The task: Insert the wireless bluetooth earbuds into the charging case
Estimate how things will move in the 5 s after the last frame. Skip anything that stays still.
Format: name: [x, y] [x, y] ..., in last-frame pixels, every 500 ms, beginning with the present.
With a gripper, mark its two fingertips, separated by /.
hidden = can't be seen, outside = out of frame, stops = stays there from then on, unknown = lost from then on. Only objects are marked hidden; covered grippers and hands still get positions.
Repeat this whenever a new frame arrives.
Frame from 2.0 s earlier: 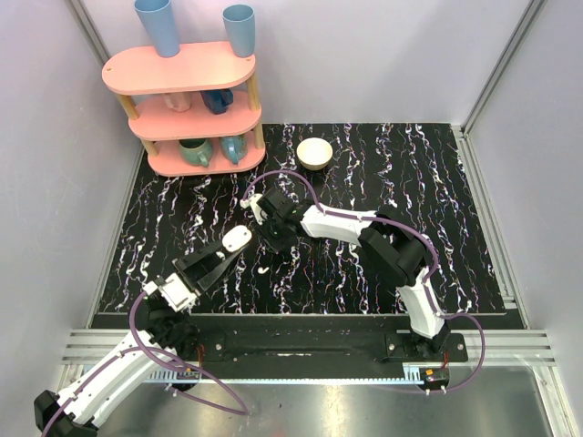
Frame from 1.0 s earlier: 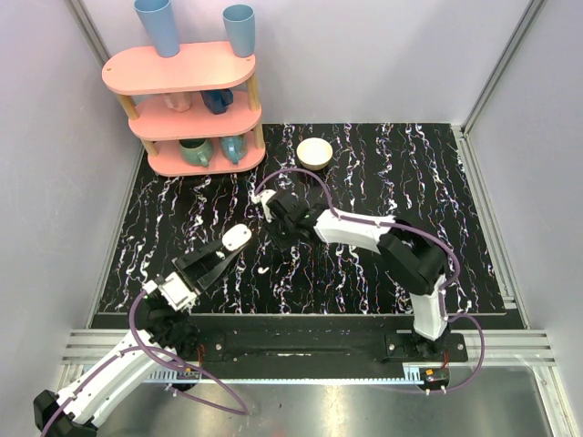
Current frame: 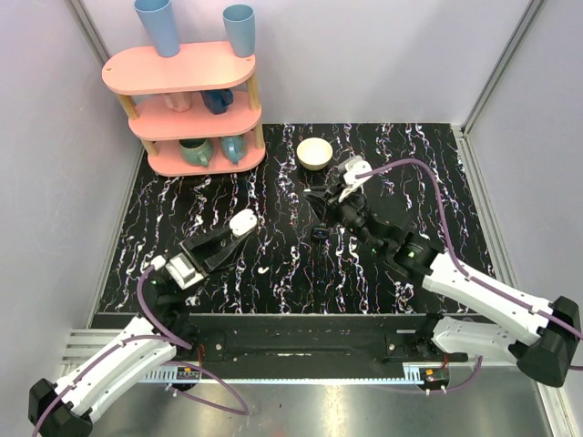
white charging case: [243, 222] [257, 221] [258, 219] [257, 217] stops
white earbud: [307, 190] [300, 196] [276, 214] [272, 210] [265, 209] stops
left gripper: [236, 225]/[248, 234] [250, 222]/[260, 232] [251, 221]/[261, 230] stops
right gripper: [306, 193]/[308, 189] [300, 199]/[302, 194] [277, 217]/[279, 211] [271, 214]/[273, 207] [264, 213]/[268, 206] [261, 213]/[266, 205] [260, 212]/[265, 204] [258, 211]/[263, 203] [258, 213]/[263, 205] stops

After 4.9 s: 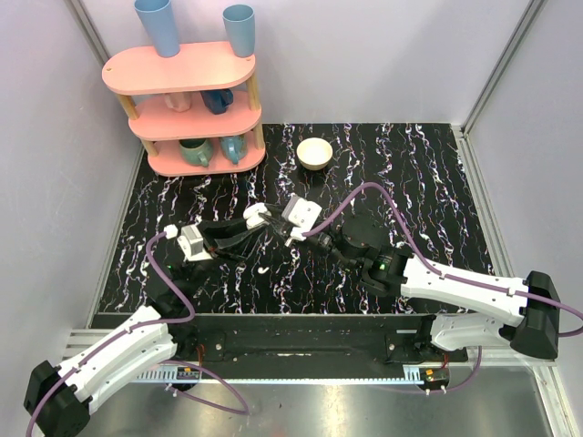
white charging case: [256, 215] [256, 215] [255, 214] [251, 213] [234, 212] [220, 216] [214, 219] stops
left gripper: [250, 218]/[261, 227] [250, 218]/[261, 227] [249, 217]/[260, 226] [244, 216]/[256, 224] [226, 216]/[239, 223] [213, 220]/[227, 227] [207, 223]/[221, 229] stops
right gripper: [261, 215]/[265, 208] [261, 216]/[267, 208] [261, 221]/[270, 200] [267, 217]/[284, 193] [306, 222]/[307, 200] [295, 255]/[286, 239] [277, 270]/[264, 258] [272, 273]/[258, 263] stops

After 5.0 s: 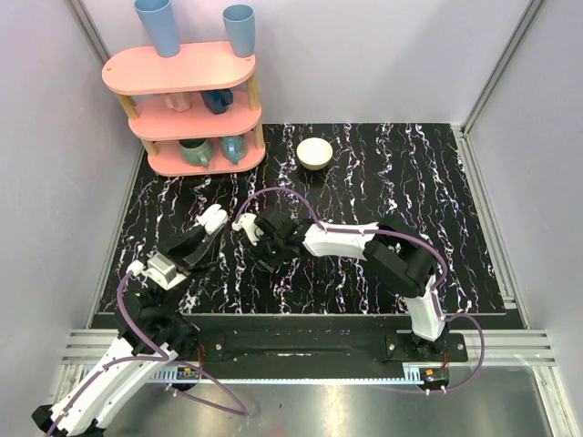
right gripper: [271, 271]/[261, 266] [272, 267]/[264, 261] [274, 263]/[265, 257] [275, 251]/[264, 244] [278, 251]/[262, 242] [283, 260]/[262, 248] [283, 267]/[264, 255] [280, 267]/[266, 259] [278, 266]/[269, 260] [277, 264]/[270, 260] [279, 262]/[273, 258]

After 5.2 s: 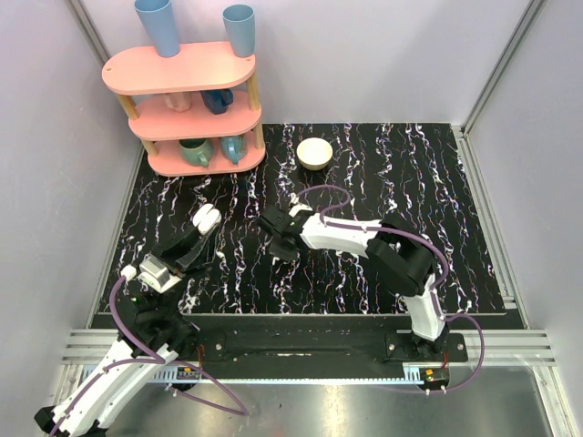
white charging case: [207, 219] [212, 218] [224, 214] [229, 214] [239, 214] [243, 214] stops
white earbud: [275, 259] hidden hidden [280, 190] [267, 201] [256, 208] [249, 212] [246, 213] [243, 215] stops
left gripper: [200, 225]/[214, 229] [205, 222]/[219, 228] [217, 219]/[231, 224] [221, 218]/[235, 224] [231, 217]/[245, 224] [235, 217]/[249, 224] stops
right gripper: [280, 260]/[274, 257] [294, 238]/[290, 234] [299, 190]/[300, 186] [279, 194]/[281, 188] [266, 204]/[269, 198] [256, 210]/[259, 205] [249, 214]/[252, 208] [245, 215]/[249, 209] [243, 216]/[246, 210] stops

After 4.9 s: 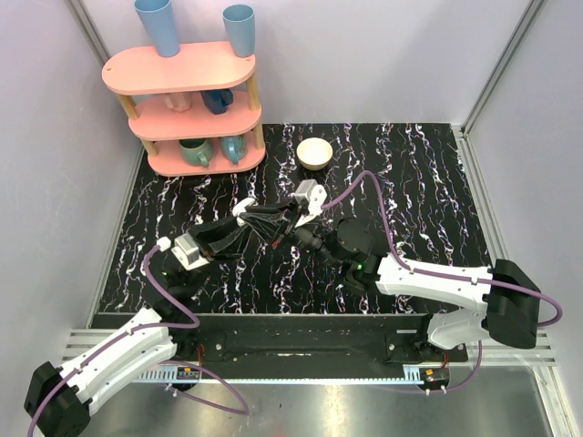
white charging case: [244, 211] [244, 212] [243, 212] [243, 212] [241, 212] [241, 212] [241, 212] [240, 212] [244, 216] [258, 230] [266, 241]
left gripper: [238, 216]/[250, 223] [237, 216]/[249, 224] [237, 217]/[249, 224] [236, 217]/[248, 224] [235, 217]/[247, 225] [235, 217]/[247, 225] [234, 217]/[246, 225] [233, 217]/[246, 225] [237, 219]/[250, 228] [251, 231]/[263, 240] [260, 239]/[270, 249]
right gripper: [240, 217]/[244, 211] [241, 217]/[245, 211] [241, 217]/[246, 210] [240, 217]/[245, 211] [238, 218]/[242, 211] [238, 218]/[242, 210] [237, 220]/[242, 210] [239, 221]/[247, 207] [247, 212]/[258, 197] [256, 196]/[275, 183] [252, 203]/[271, 190]

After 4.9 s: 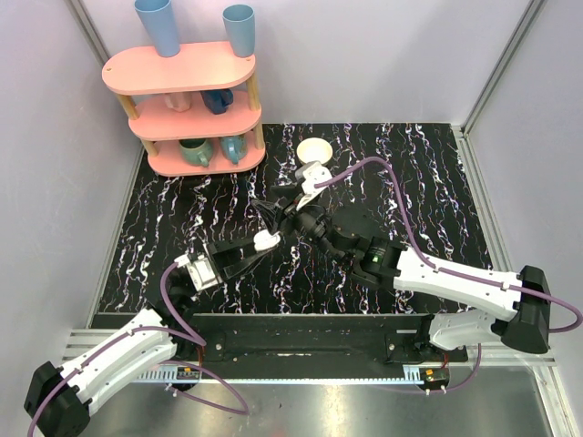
white charging case: [266, 240] [267, 243] [261, 224] [267, 216] [281, 221] [291, 229] [294, 241] [294, 247] [299, 250] [304, 249] [304, 249]
left gripper: [260, 239]/[270, 249] [260, 239]/[270, 249] [256, 221]/[266, 231] [263, 215]/[272, 224] [277, 219]/[285, 226] [288, 226]/[294, 233] [292, 237]/[296, 244] [292, 243]/[295, 251] [295, 243]/[291, 255] [294, 235]/[283, 253] [285, 223]/[274, 246]
right gripper: [252, 202]/[271, 189] [253, 207]/[271, 194] [265, 203]/[284, 191] [294, 219]/[301, 192] [309, 226]/[311, 194] [315, 230]/[315, 197] [314, 236]/[312, 204] [309, 234]/[307, 205] [307, 233]/[305, 205] [315, 227]/[313, 198] [328, 216]/[329, 187]

